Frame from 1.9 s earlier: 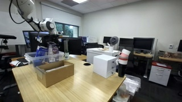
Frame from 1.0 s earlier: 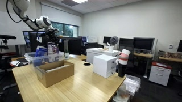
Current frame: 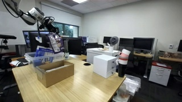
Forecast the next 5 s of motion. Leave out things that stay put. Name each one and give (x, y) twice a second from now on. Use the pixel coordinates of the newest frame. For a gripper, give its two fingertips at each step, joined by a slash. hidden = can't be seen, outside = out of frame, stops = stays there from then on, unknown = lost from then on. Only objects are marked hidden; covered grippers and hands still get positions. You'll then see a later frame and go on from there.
purple snack bag: (56, 43) (58, 39) (59, 36) (57, 37) (55, 39) (63, 38) (65, 39) (64, 42) (64, 45) (64, 48) (63, 50)
gripper: (61, 37)/(60, 37) (63, 30)/(63, 31) (63, 28)/(63, 29) (62, 29)/(62, 30) (61, 31)/(60, 32) (68, 31)/(68, 31) (71, 31)/(71, 32) (75, 33)/(75, 34) (72, 38)/(72, 38) (67, 42)/(67, 42) (66, 43)/(65, 43)

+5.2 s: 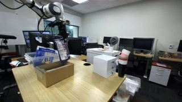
purple snack bag: (62, 50) (61, 50) (59, 53) (58, 55) stops
gripper: (65, 43)/(65, 43) (64, 40)/(63, 41) (63, 46)/(63, 46) (61, 51)/(61, 51) (61, 41)/(57, 41) (56, 38)/(50, 39) (48, 46)/(43, 46) (48, 49)/(44, 49) (48, 53)/(45, 53) (47, 54)/(44, 53) (45, 54)/(44, 54)

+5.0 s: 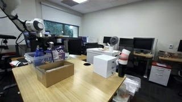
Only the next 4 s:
gripper: (45, 54)/(44, 54) (44, 54)/(44, 54) (47, 43)/(46, 43) (49, 38)/(45, 38) (53, 27)/(44, 29) (54, 19)/(44, 21) stops

